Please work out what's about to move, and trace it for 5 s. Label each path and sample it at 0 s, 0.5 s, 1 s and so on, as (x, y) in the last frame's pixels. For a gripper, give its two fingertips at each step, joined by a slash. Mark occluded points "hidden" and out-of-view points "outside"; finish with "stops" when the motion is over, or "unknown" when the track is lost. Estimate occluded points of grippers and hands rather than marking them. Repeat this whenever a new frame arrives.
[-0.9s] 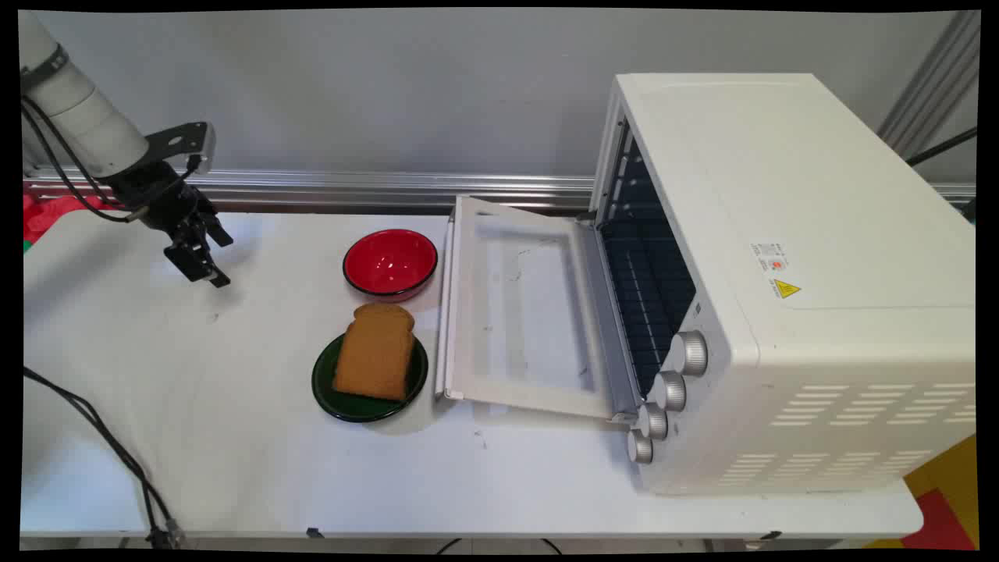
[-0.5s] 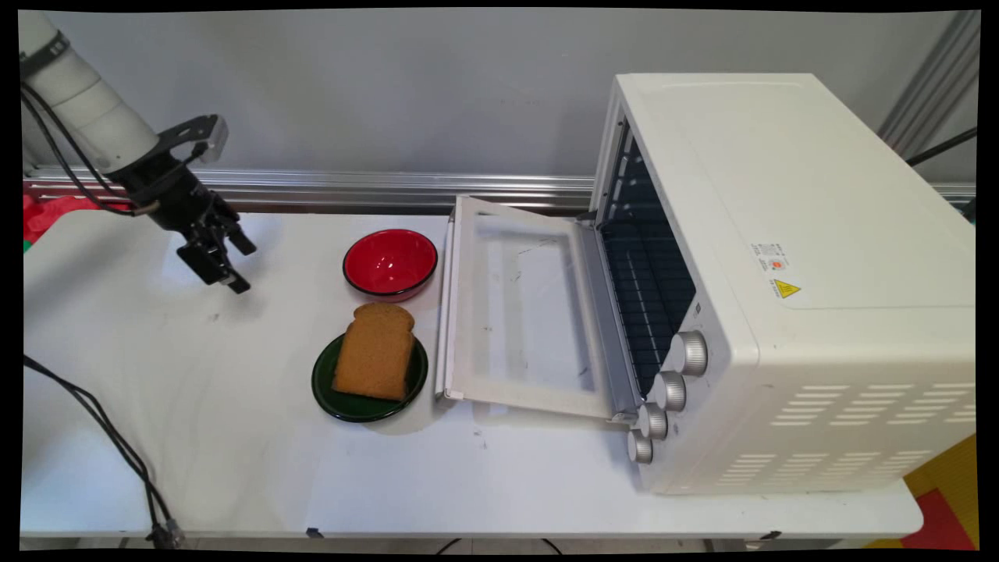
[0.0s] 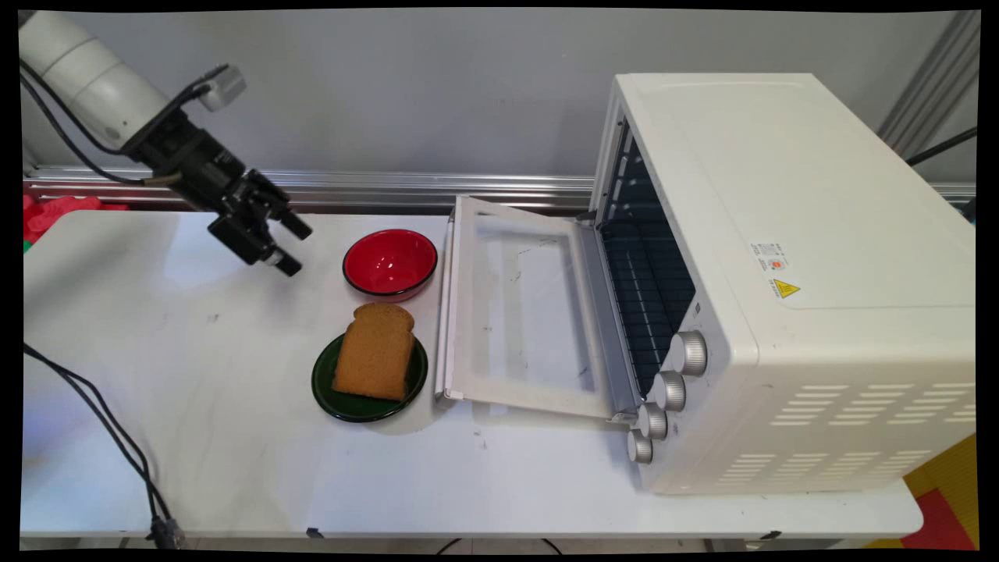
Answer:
white oven door with glass window: (526, 309) (526, 309) (526, 309) (526, 309) (526, 309) (527, 308) (527, 306) (529, 300) (537, 290) (556, 276) (577, 261)
black robot gripper: (295, 270)/(306, 234) (323, 257)/(331, 231) (346, 254)/(348, 247) (379, 276)/(380, 270) (413, 297)/(414, 291) (429, 301)/(431, 295) (446, 305)/(447, 299) (449, 296)/(451, 290) (462, 276)/(463, 270) (486, 254)/(488, 248) (513, 232)/(514, 226)

